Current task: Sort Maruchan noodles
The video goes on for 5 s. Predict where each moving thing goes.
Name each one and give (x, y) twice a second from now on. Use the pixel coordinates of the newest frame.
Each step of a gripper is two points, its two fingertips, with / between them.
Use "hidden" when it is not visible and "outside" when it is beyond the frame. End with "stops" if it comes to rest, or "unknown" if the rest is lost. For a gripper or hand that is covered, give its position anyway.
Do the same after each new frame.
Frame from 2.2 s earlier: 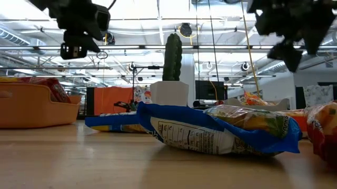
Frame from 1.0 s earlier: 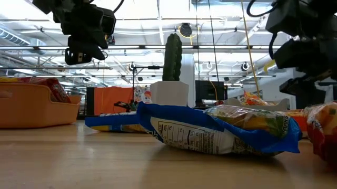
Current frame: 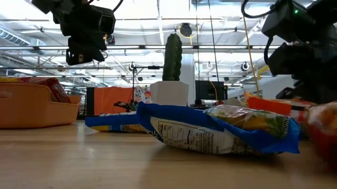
orange ramen packet: (283, 115) (249, 90) (222, 71) (230, 73) (238, 84) (244, 92) (248, 96) stops
red and yellow Maruchan packet: (335, 135) (331, 129) stops
robot's left gripper: (103, 62)/(105, 52) (103, 65)/(104, 56) (106, 66)/(106, 58) (106, 65)/(104, 57) (107, 64)/(107, 56) (111, 68)/(113, 61) (111, 68)/(113, 61) (112, 71)/(112, 66) (108, 101)/(102, 93) (97, 128)/(88, 125) (94, 127)/(87, 121)
robot's right gripper: (324, 114)/(323, 115) (279, 73)/(279, 73) (225, 37)/(225, 37) (236, 52)/(236, 52) (242, 67)/(242, 67) (250, 78)/(250, 78) (258, 88)/(258, 88) (254, 78)/(260, 80) (250, 42)/(255, 49) (246, 22)/(251, 32) (233, 15)/(237, 26)

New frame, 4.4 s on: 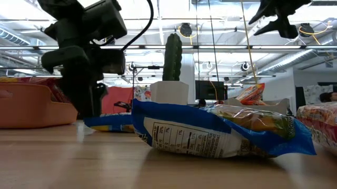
blue noodle packet with yellow patch: (121, 122) (120, 123) (122, 123) (125, 122) (128, 121) (140, 113) (153, 106) (145, 77) (149, 33) (160, 5) (178, 3)
robot's left gripper: (99, 125)/(91, 122) (99, 128)/(93, 125) (101, 118)/(94, 108) (100, 123)/(99, 117) (104, 131)/(100, 125) (107, 132)/(107, 131) (129, 90)/(129, 90) (129, 56)/(129, 56) (135, 3)/(135, 3) outside outside
robot's right gripper: (248, 25)/(254, 34) (233, 15)/(237, 26) (231, 17)/(235, 28) (231, 21)/(233, 30) (230, 26)/(233, 34) (227, 23)/(230, 31) (224, 18)/(228, 28) (209, 2)/(212, 14) outside outside outside

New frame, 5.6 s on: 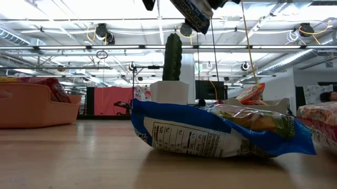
robot's left gripper: outside outside outside (136, 11)/(135, 0) (132, 20)/(131, 10) (133, 21)/(135, 10) (131, 16)/(134, 4) (163, 16)/(168, 2) (163, 19)/(167, 5) (159, 26)/(164, 14) (159, 26)/(164, 14)
robot's right gripper: outside/(188, 11) outside/(190, 2) outside outside outside outside outside outside outside outside outside

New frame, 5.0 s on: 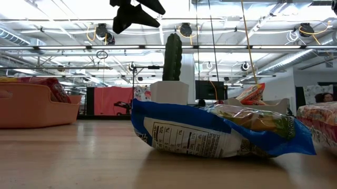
red and yellow Maruchan packet: (330, 128) (330, 128) (330, 128) (330, 128) (330, 128) (330, 128) (330, 128) (330, 128) (324, 128) (282, 90) (214, 42)
robot's left gripper: (159, 26)/(164, 14) (150, 33)/(155, 22) (139, 35)/(142, 22) (138, 38)/(141, 27) (146, 52)/(149, 40) (170, 48)/(176, 33) (167, 35)/(173, 15) (157, 28)/(162, 4) (165, 40)/(170, 23) (176, 45)/(181, 30) (182, 3)/outside
robot's right gripper: outside outside outside outside outside outside outside outside outside (282, 38)/(282, 39) outside

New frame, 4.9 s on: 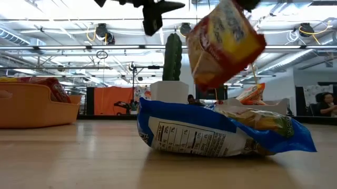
red and yellow Maruchan packet: (224, 45) (177, 27) (171, 32) (172, 30) (161, 32) (128, 40) (88, 49) (47, 58) (35, 66) (38, 73) (38, 78)
robot's left gripper: (183, 6)/outside (177, 25)/outside (172, 32)/(170, 14) (171, 24)/(170, 13) (163, 36)/(162, 27) (116, 36)/(116, 27) (62, 34)/(60, 25) (38, 53)/(33, 45) (46, 71)/(42, 64) (48, 74)/(45, 65) (46, 75)/(47, 68)
robot's right gripper: (228, 1)/(228, 1) outside (177, 2)/(177, 2) (178, 1)/(178, 2) outside/(181, 2) outside outside (194, 3)/(195, 7) (193, 1)/(194, 6) (193, 3)/(194, 7) (198, 6)/(199, 10)

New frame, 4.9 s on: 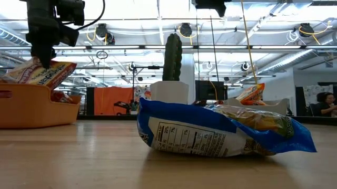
red and yellow Maruchan packet: (38, 77) (38, 80) (39, 83) stops
blue noodle packet with nutrition label: (223, 129) (223, 129) (223, 129) (223, 129) (223, 129) (223, 129) (223, 129) (223, 129) (223, 129) (221, 129) (240, 111)
robot's left gripper: (46, 75)/(46, 68) (46, 76)/(48, 71) (53, 75)/(57, 74) (70, 73)/(74, 67) (84, 67)/(84, 58) (91, 60)/(90, 48) (99, 54)/(100, 40) (107, 44)/(108, 26) stops
robot's right gripper: (197, 3)/(197, 8) (203, 8)/(203, 13) (207, 10)/(206, 14) outside/(204, 6) outside (186, 7)/(188, 17) (171, 30)/(174, 40) (166, 58)/(168, 69) (164, 83)/(167, 101) (185, 102)/(186, 117) (184, 112)/(184, 112)

